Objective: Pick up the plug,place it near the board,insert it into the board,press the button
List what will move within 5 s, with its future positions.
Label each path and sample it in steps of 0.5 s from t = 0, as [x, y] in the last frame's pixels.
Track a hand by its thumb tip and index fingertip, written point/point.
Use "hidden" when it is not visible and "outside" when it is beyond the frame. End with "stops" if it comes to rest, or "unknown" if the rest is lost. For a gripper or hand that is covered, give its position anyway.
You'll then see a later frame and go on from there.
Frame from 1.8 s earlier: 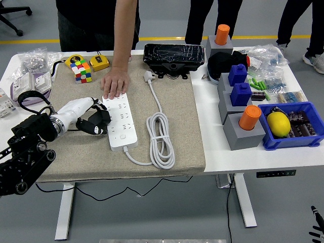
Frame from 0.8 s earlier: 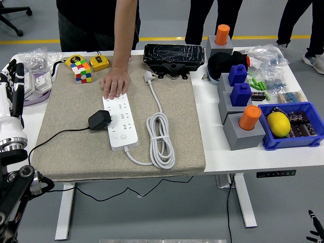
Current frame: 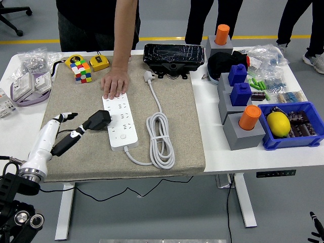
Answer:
left robot hand: [90, 122]/[77, 114] [106, 134]/[93, 126] [109, 132]/[96, 121] [113, 131]/[99, 119] [113, 128]/[99, 117] [113, 128]/[99, 117] [115, 130]/[101, 118] [118, 127]/[104, 115] [126, 127]/[111, 113] [134, 126]/[119, 111] [135, 126]/[120, 109]

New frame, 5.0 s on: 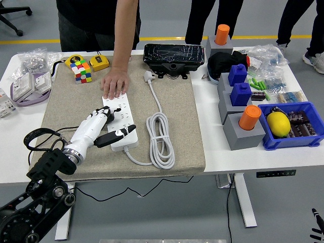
left robot hand: [135, 126]/[120, 109] [137, 127]/[122, 110] [141, 129]/[126, 111] [142, 129]/[128, 111] [145, 126]/[131, 106] [149, 112]/[136, 88] [135, 128]/[131, 105] [128, 148]/[135, 133] [122, 152]/[128, 133] [120, 152]/[126, 136] [119, 151]/[126, 136]

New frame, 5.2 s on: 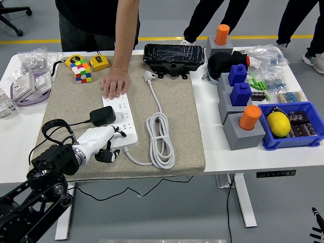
left robot hand: [119, 150]/[126, 136] [119, 151]/[126, 136] [119, 151]/[126, 136] [120, 153]/[127, 137] [120, 150]/[127, 135] [122, 140]/[129, 125] [122, 123]/[124, 106] [120, 119]/[113, 94] [115, 138]/[113, 114] [114, 149]/[120, 129] [117, 153]/[123, 134]

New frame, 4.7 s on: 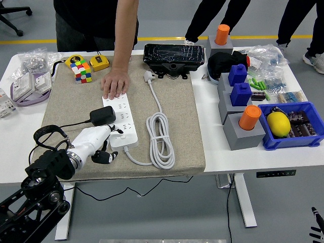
left robot hand: [116, 153]/[123, 133] [117, 154]/[123, 135] [117, 155]/[123, 137] [117, 155]/[123, 137] [121, 120]/[125, 103] [133, 110]/[122, 79] [126, 120]/[113, 87] [120, 126]/[110, 93] [117, 126]/[110, 101] [114, 126]/[108, 106] [112, 127]/[106, 108]

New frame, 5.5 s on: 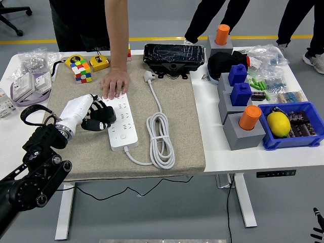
black power adapter plug: [103, 116] [103, 115] [102, 114] [95, 103] [78, 103] [76, 116] [76, 124] stops
left robot hand: [110, 125]/[106, 107] [110, 124]/[105, 106] [109, 123]/[104, 105] [103, 112]/[97, 94] [86, 111]/[79, 94] [84, 124]/[77, 107] [86, 127]/[77, 112] [84, 101]/[73, 89] [42, 71]/[41, 62] [4, 71]/[8, 63] [0, 84]/[13, 77]
right robot hand: [315, 209]/[311, 235] [315, 208]/[311, 234] [315, 208]/[311, 234] [315, 210]/[311, 236] [314, 209]/[311, 235] [315, 208]/[311, 235] [315, 209]/[311, 235] [315, 209]/[311, 235] [311, 210]/[307, 236] [305, 213]/[301, 239] [302, 217]/[298, 242]
human hand on the right: [102, 88]/[105, 98] [101, 88]/[105, 98] [101, 88]/[105, 98] [102, 89]/[105, 98] [103, 75]/[106, 92] outside outside outside outside outside outside

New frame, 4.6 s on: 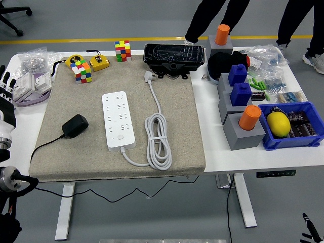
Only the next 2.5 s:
left robot hand: [0, 74]/[4, 66] [0, 86]/[15, 79] [0, 79]/[17, 76] [6, 86]/[18, 77] [16, 96]/[20, 76] [19, 95]/[21, 76]
right robot hand: [304, 214]/[300, 240] [301, 218]/[297, 242] [300, 218]/[296, 242] [299, 221]/[295, 242] [299, 219]/[296, 242] [301, 214]/[298, 240]

